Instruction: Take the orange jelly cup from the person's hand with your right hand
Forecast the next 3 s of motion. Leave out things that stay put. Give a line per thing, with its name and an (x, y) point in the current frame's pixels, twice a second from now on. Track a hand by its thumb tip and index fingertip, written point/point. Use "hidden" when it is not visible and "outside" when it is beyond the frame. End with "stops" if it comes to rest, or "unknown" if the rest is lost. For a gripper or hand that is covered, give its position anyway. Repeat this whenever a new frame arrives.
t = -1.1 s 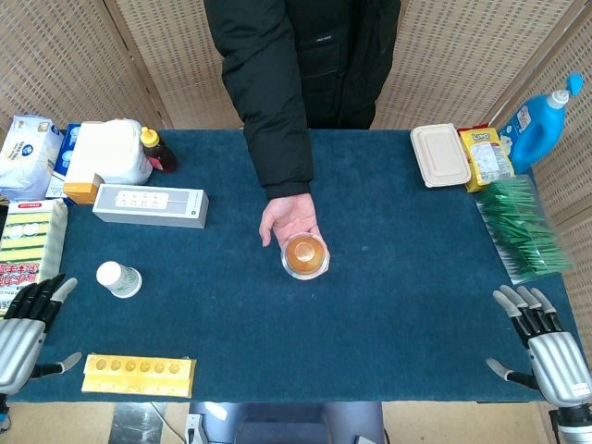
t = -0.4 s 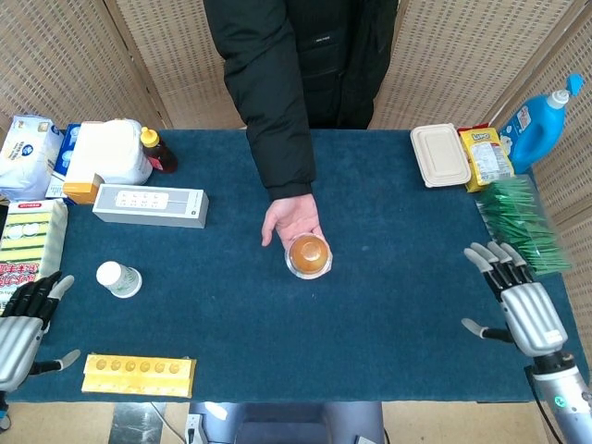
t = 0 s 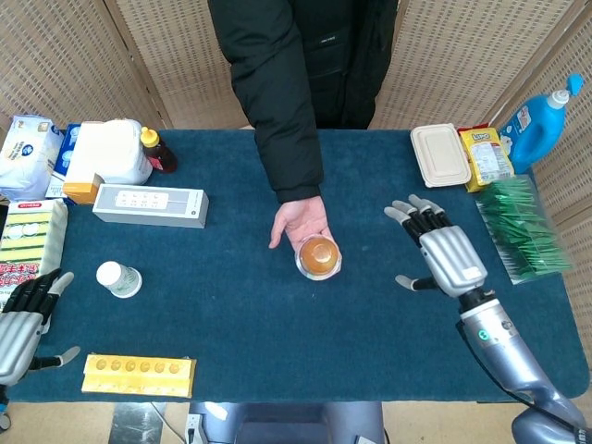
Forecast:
orange jelly cup: (318, 256) (320, 256) (321, 255) (322, 253) (347, 248) (405, 246) (389, 248)
person's hand: (272, 246)/(314, 272) (274, 246)/(315, 272) (274, 244)/(316, 270) (274, 243)/(316, 269) (276, 241)/(319, 266) (266, 236)/(310, 262) (254, 230)/(297, 257)
right robot hand: (397, 277)/(386, 210) (344, 281)/(327, 222) (324, 277)/(312, 228) (322, 270)/(315, 231) (347, 264)/(342, 227) (403, 261)/(402, 226) (390, 263)/(387, 223)

